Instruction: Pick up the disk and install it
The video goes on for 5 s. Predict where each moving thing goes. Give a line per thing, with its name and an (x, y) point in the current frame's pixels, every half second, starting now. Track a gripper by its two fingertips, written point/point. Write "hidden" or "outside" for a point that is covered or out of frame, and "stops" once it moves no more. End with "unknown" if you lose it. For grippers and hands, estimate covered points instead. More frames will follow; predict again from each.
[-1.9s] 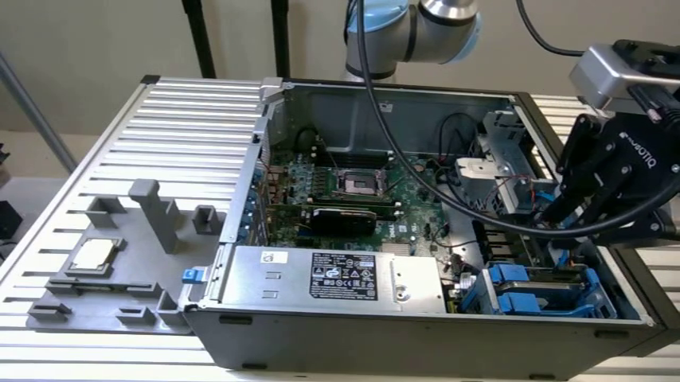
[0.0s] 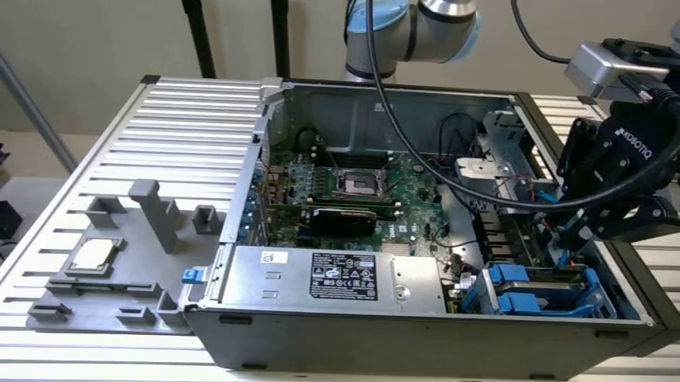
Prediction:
gripper: (556, 223)/(569, 246) (558, 230)/(567, 245) (560, 236)/(565, 245) (553, 238)/(556, 243) (541, 238)/(544, 243) (546, 241)/(549, 246) (548, 252)/(551, 258) (550, 260)/(553, 265) (550, 263)/(553, 269) stops

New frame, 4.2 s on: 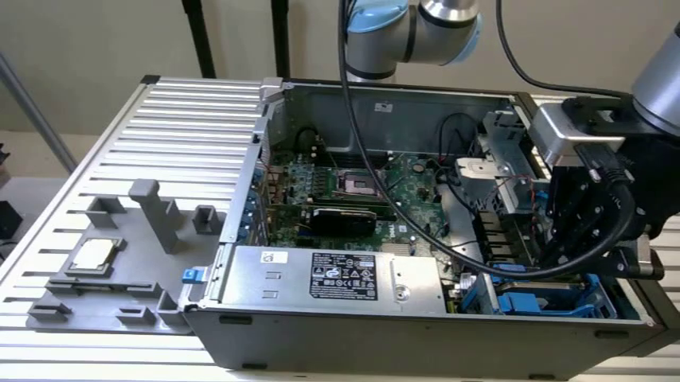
gripper: (550, 263)/(552, 269) (547, 263)/(550, 269) (546, 262)/(548, 268) (545, 261)/(547, 267) (543, 262)/(546, 268) (542, 263)/(544, 268) (541, 262)/(544, 269) (542, 257)/(547, 269) (539, 254)/(544, 267) (534, 251)/(539, 264) (536, 254)/(536, 255)

